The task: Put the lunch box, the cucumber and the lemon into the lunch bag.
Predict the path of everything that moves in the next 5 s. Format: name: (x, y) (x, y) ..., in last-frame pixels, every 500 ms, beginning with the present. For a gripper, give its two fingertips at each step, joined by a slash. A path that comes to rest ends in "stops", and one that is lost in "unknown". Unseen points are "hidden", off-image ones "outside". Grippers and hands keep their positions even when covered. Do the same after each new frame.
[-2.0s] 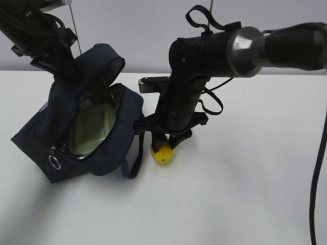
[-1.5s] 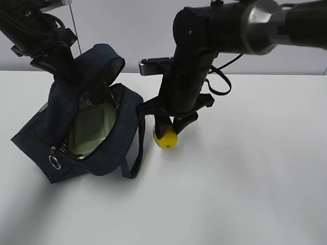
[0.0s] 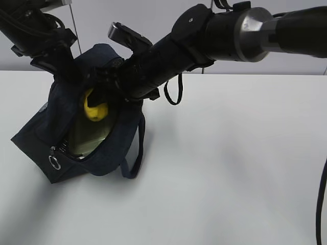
yellow lemon: (96, 106) (78, 125) (63, 142) (63, 142) (63, 142) (61, 141) (91, 132) (121, 132) hidden hidden hidden
navy lunch bag: (82, 119) (82, 119) (82, 119) (82, 119) (80, 119) (78, 118) (107, 109) (136, 106) (161, 102) (181, 101) (189, 102)
pale green lunch box: (92, 130) (92, 130) (92, 130) (92, 130) (92, 129) (91, 128) (117, 113) (140, 111) (165, 111) (185, 110) (193, 110)
robot's left gripper: (74, 80)/(74, 80) (74, 80)/(74, 80) (73, 80)/(74, 80) (73, 80)/(74, 80) (73, 80)/(74, 80) (73, 80)/(73, 80) (85, 74)/(85, 74) (116, 70)/(117, 70) (144, 64)/(145, 64) (162, 69)/(162, 69) (176, 80)/(177, 80)
robot's right gripper: (92, 103)/(107, 106) (89, 107)/(108, 111) (116, 104)/(134, 106) (127, 117)/(145, 117) (112, 128)/(128, 131) (123, 133)/(123, 133) (146, 111)/(146, 112) (171, 90)/(171, 90) (205, 90)/(205, 90) (219, 81)/(219, 81) (221, 76)/(221, 76)

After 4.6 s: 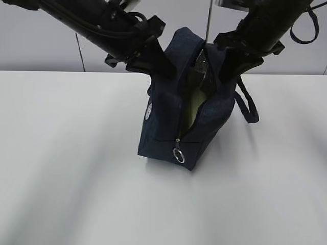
navy lunch bag: (186, 101) (190, 103) (193, 107) (194, 113) (195, 119) stops
pale green lunch box: (191, 109) (193, 111) (195, 113) (196, 118) (198, 122) stops
robot's left gripper: (168, 73)/(169, 73) (173, 81)/(174, 81) (176, 90)/(176, 90) (177, 96)/(177, 96) (172, 98)/(182, 95) (163, 102)/(181, 97) (139, 82)/(158, 81) (121, 35)/(140, 36) (120, 21)/(139, 23) (136, 18)/(156, 22) (121, 28)/(141, 34)
robot's right gripper: (224, 79)/(224, 79) (219, 76)/(219, 76) (219, 80)/(219, 80) (219, 87)/(219, 87) (210, 84)/(219, 84) (203, 61)/(216, 63) (204, 21)/(217, 24) outside outside outside outside

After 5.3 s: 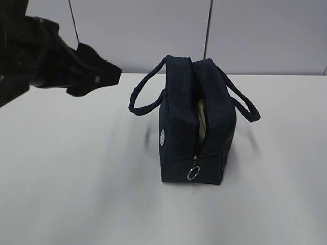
robot's left gripper: (96, 63)/(116, 70) (86, 73)/(105, 80) (85, 73)/(105, 80) (85, 73)/(104, 80) (85, 73)/(104, 80) (85, 73)/(104, 80) (85, 74)/(104, 81) (94, 82)/(113, 88) (110, 118)/(127, 123) stops
robot's right gripper: outside (257, 112)/(271, 107) (221, 143)/(235, 140) (216, 165)/(229, 166) (206, 190)/(222, 187) (197, 182)/(212, 181) (189, 180)/(204, 181) (187, 177)/(202, 179) (187, 174)/(201, 176) (189, 162)/(203, 165) (181, 173)/(196, 176)

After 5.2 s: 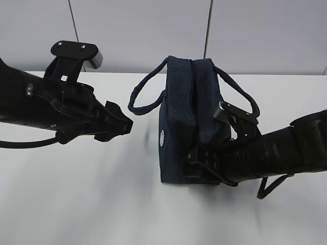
robot's left gripper: (111, 118)/(128, 123) (111, 119)/(128, 124) (111, 120)/(128, 125) (111, 121)/(128, 125) (111, 121)/(128, 125) (111, 121)/(128, 126) (111, 124)/(128, 129) (110, 127)/(128, 133) (108, 122)/(125, 129) (108, 122)/(124, 129) (102, 108)/(120, 116)
robot's right gripper: (184, 173)/(198, 176) (184, 173)/(195, 176) (186, 174)/(193, 175) (190, 175)/(190, 175) (189, 159)/(189, 159) (185, 165)/(185, 165) (180, 170)/(180, 170) (181, 172)/(187, 173) (172, 171)/(187, 170) (182, 175)/(198, 174) (181, 167)/(197, 167)

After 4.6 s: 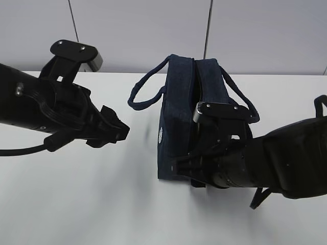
robot's left gripper: (107, 122)/(124, 129) (102, 106)/(119, 114) (96, 99)/(113, 107) (95, 101)/(113, 109) (95, 101)/(113, 109) (95, 101)/(113, 110) (95, 101)/(113, 110) (95, 102)/(113, 111) (95, 103)/(112, 112) stops
robot's right gripper: (183, 174)/(199, 173) (181, 166)/(197, 167) (171, 162)/(187, 163) (175, 169)/(190, 171) (176, 169)/(188, 170) (183, 165)/(195, 166) (184, 164)/(196, 165) (165, 164)/(183, 165) (167, 165)/(185, 166) (174, 165)/(182, 165) (173, 153)/(179, 154)

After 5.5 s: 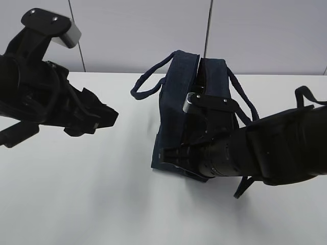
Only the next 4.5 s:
robot's left gripper: (95, 105)/(112, 114) (95, 107)/(112, 116) (95, 108)/(111, 117) (94, 111)/(111, 120) (94, 112)/(110, 122) stops
robot's right gripper: (178, 163)/(181, 163) (170, 165)/(170, 165) (171, 164)/(180, 163) (164, 163)/(185, 164) (166, 158)/(183, 159) (171, 158)/(180, 159) (173, 162)/(176, 162) (175, 168)/(175, 168) (170, 156)/(170, 156) (165, 142)/(165, 142)

